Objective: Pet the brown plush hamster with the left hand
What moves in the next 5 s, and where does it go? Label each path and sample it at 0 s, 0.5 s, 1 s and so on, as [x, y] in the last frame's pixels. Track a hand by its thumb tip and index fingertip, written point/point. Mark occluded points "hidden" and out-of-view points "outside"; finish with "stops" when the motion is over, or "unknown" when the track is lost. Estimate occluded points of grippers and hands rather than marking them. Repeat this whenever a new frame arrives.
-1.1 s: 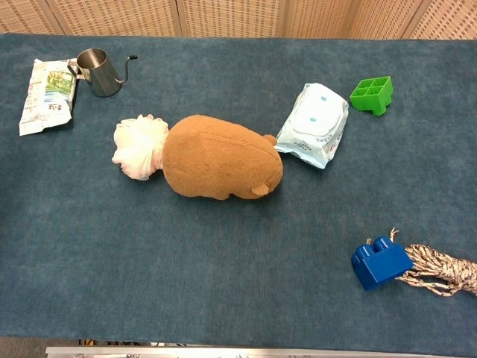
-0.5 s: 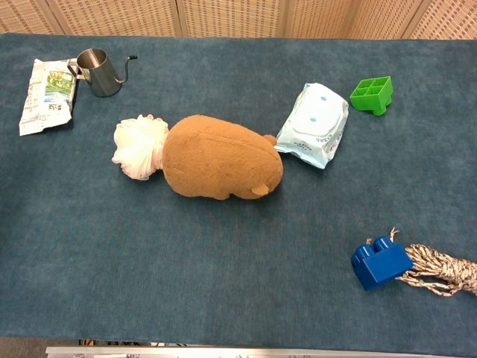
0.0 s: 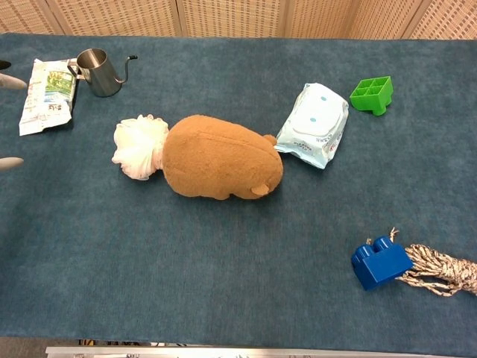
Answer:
white five-fingered robot hand: [22, 161]/[25, 85] [96, 170]/[111, 91] [146, 153]/[167, 94] [176, 123]/[203, 95] [207, 138]/[224, 100] [217, 149]/[228, 105] [215, 149]/[223, 103] [212, 139]/[218, 92] [230, 154]/[237, 104] [220, 152]/[224, 104] [217, 146]/[221, 101]

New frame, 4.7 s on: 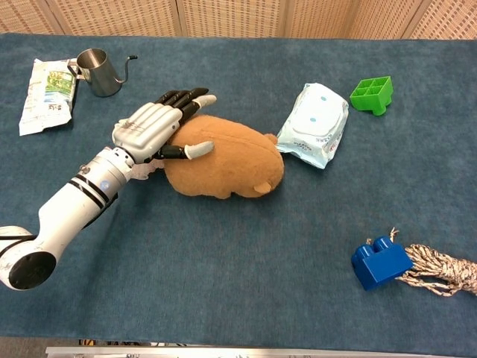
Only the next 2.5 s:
white five-fingered robot hand: [212, 145]/[215, 98] [221, 147]/[226, 103] [227, 166]/[230, 107] [219, 160]/[217, 97] [200, 138]/[195, 78] [157, 121]/[152, 57]

